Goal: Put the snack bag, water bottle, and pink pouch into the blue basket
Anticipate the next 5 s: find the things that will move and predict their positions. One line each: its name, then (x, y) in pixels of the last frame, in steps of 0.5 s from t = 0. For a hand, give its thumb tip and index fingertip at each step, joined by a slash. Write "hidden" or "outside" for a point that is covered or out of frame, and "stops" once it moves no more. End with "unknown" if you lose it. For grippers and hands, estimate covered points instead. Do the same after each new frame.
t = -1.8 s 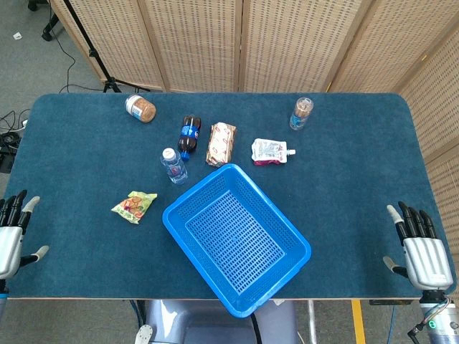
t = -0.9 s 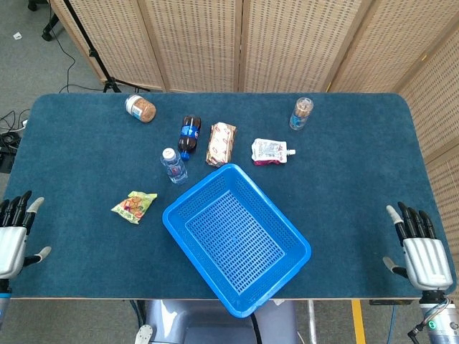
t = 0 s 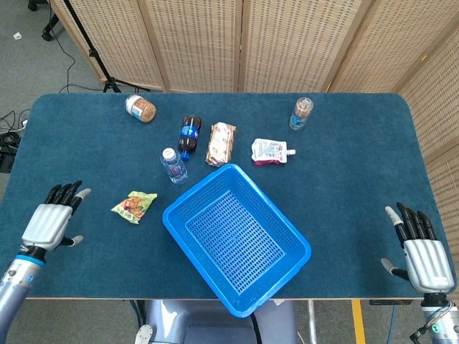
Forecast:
yellow-green snack bag: (134, 206) (134, 206) (135, 206) (134, 205) (142, 197) (181, 204) (196, 216) (204, 222) stops
left robot hand: (82, 238)/(90, 190) (112, 225)/(125, 183) (125, 227)/(138, 190) (130, 219)/(139, 191) (135, 212)/(145, 181) (171, 219)/(184, 187) (182, 222)/(198, 183) (181, 216)/(189, 171) (164, 198)/(157, 150) (160, 184)/(147, 139) (172, 183)/(162, 140)
right robot hand: (382, 259)/(387, 208) (385, 260)/(391, 208) (389, 259)/(397, 208) (391, 258)/(399, 207) (390, 259)/(398, 208) (390, 259)/(398, 208) (391, 259)/(401, 207) (391, 259)/(400, 208) stops

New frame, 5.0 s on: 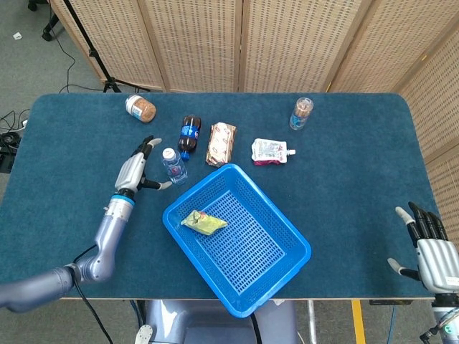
clear water bottle: (174, 166) (178, 164) (180, 160) (184, 159) (214, 187) (220, 215) (239, 237) (252, 247) stops
left robot hand: (171, 183)/(161, 140) (183, 175)/(175, 141) (189, 169)/(182, 140) (193, 170)/(186, 142) (223, 199)/(225, 175) (227, 228)/(234, 203) (214, 220)/(221, 185) (198, 197)/(203, 156) (160, 192)/(163, 155) (110, 215)/(112, 181) (87, 228)/(86, 195)
right robot hand: (389, 259)/(397, 209) (389, 259)/(396, 209) (388, 260)/(395, 210) (387, 261)/(393, 211) (388, 262)/(396, 211) (389, 262)/(397, 211) (387, 263)/(394, 212) (385, 263)/(390, 213) (383, 262)/(388, 212) (381, 262)/(384, 212) (376, 260)/(377, 211)

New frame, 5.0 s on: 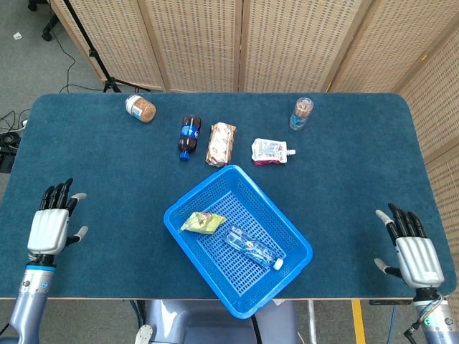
left robot hand: (87, 228)/(86, 195) (85, 226)/(83, 194) (82, 225)/(80, 193) (81, 224)/(78, 193) (82, 225)/(80, 196) (85, 227)/(84, 198) (88, 229)/(88, 200) (90, 229)/(90, 201) (91, 229)/(92, 202) (94, 230)/(95, 203) (97, 232)/(99, 205)
right robot hand: (376, 260)/(377, 211) (349, 234)/(344, 186) (313, 202)/(301, 158) (287, 177)/(270, 137) (280, 171)/(266, 133) (272, 173)/(258, 137) (268, 174)/(256, 140) (270, 174)/(260, 143) (274, 171)/(263, 141) (275, 160)/(262, 130) (276, 164)/(257, 130)

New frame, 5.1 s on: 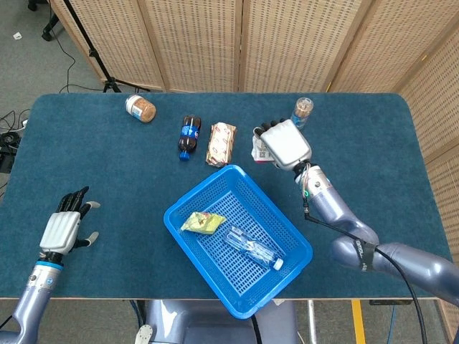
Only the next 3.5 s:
pink and white spouted pouch: (273, 148) (291, 174) (277, 204) (267, 223) (262, 233) stops
left robot hand: (98, 233)/(100, 205) (99, 234)/(102, 206) (100, 235)/(103, 207) (100, 235)/(103, 207) (100, 234)/(102, 206) (98, 232)/(100, 203) (97, 229)/(96, 197) (98, 229)/(95, 192)
right robot hand: (276, 166)/(255, 130) (293, 192)/(277, 156) (280, 221)/(261, 186) (274, 234)/(247, 196) (279, 237)/(251, 198) (315, 227)/(298, 187) (355, 230)/(349, 185) (366, 237)/(364, 188)

